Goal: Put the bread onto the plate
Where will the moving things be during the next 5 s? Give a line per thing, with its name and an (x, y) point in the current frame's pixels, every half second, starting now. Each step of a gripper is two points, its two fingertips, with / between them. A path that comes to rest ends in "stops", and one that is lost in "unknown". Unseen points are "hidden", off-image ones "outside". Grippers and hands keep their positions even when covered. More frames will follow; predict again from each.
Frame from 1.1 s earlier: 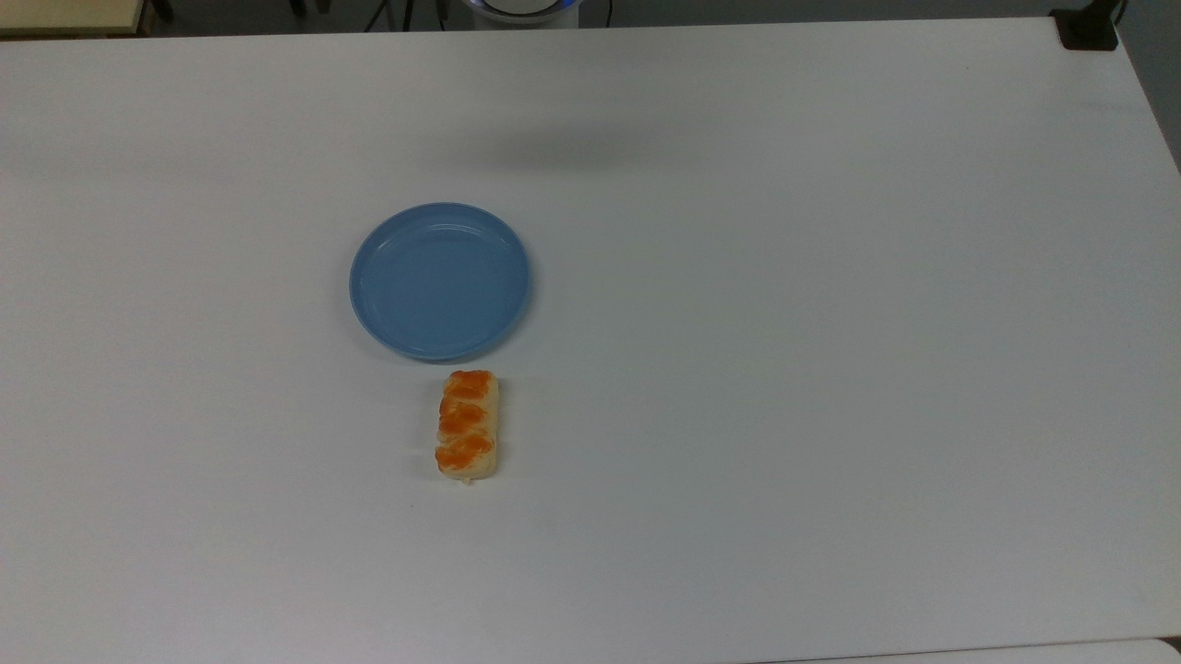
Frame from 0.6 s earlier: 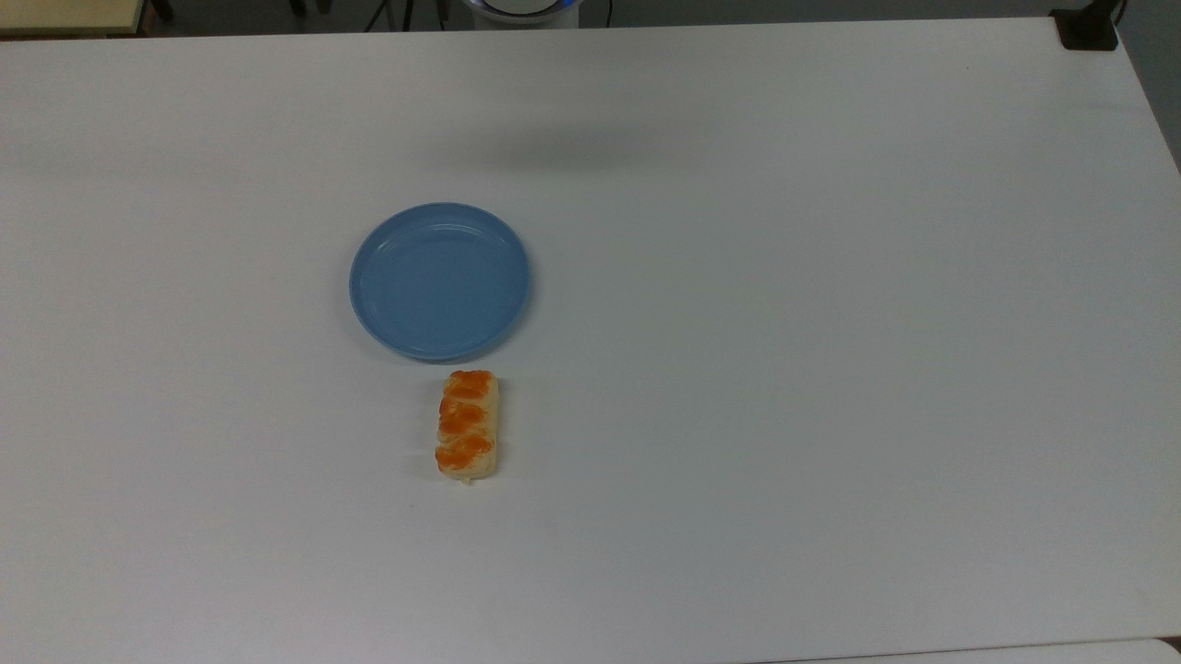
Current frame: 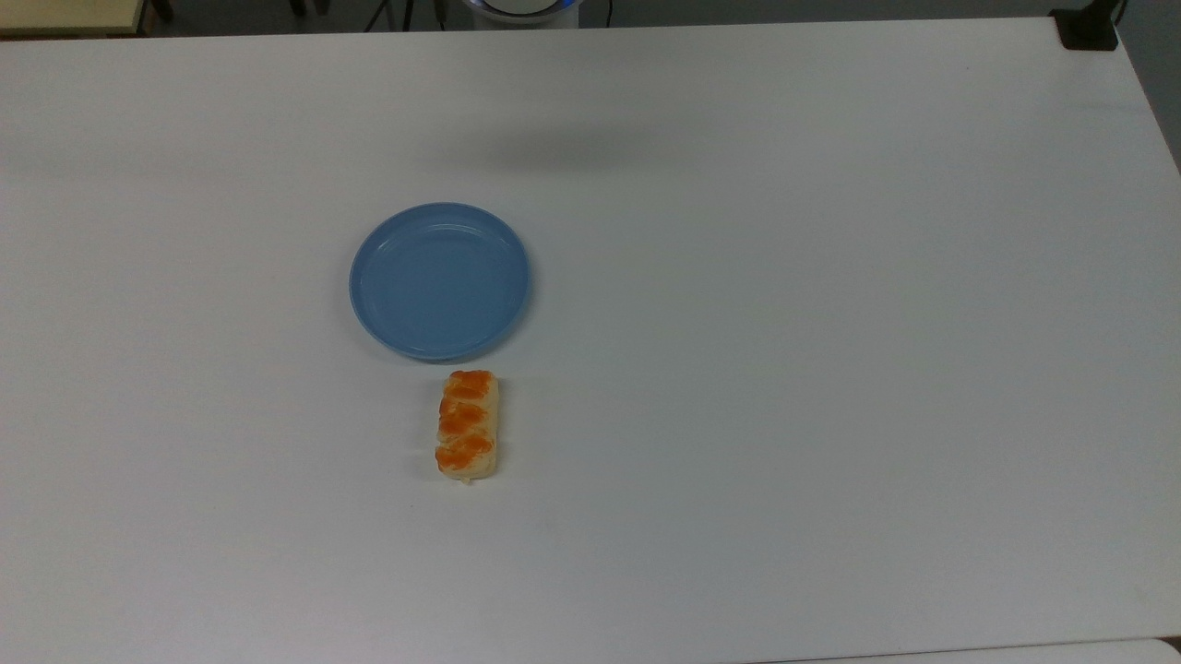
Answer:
golden bread roll: (467, 426) (467, 426) (467, 426) (467, 426) (467, 426) (467, 427) (467, 430) (430, 372) (413, 282) (427, 262) (440, 270)
gripper: (330, 11)/(436, 16) (332, 45)/(435, 51) (333, 194)/(431, 201) (372, 309)/(461, 326) (392, 350)/(474, 370) (426, 389)/(506, 408) (449, 408)/(499, 422) (430, 366)/(451, 372) (399, 251)/(420, 255) (419, 242)/(439, 244) (425, 250)/(454, 252)

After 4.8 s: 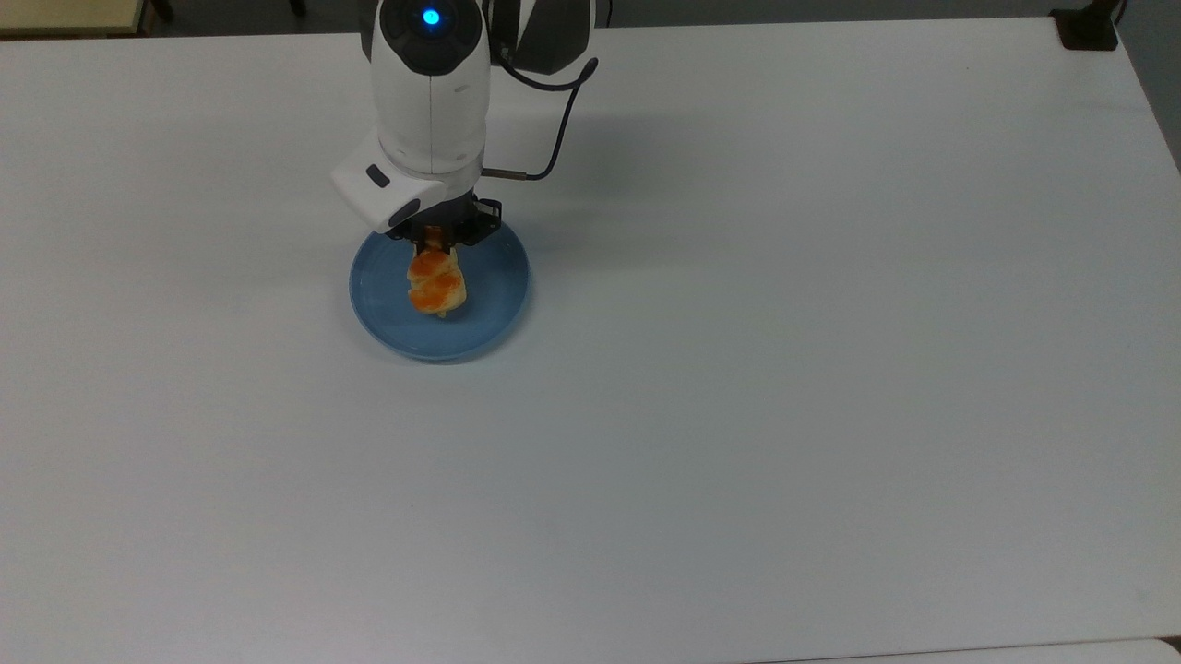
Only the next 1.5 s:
gripper: (425, 250)/(445, 251) (407, 247)/(472, 252) (388, 234)/(470, 242) (298, 65)/(397, 89)

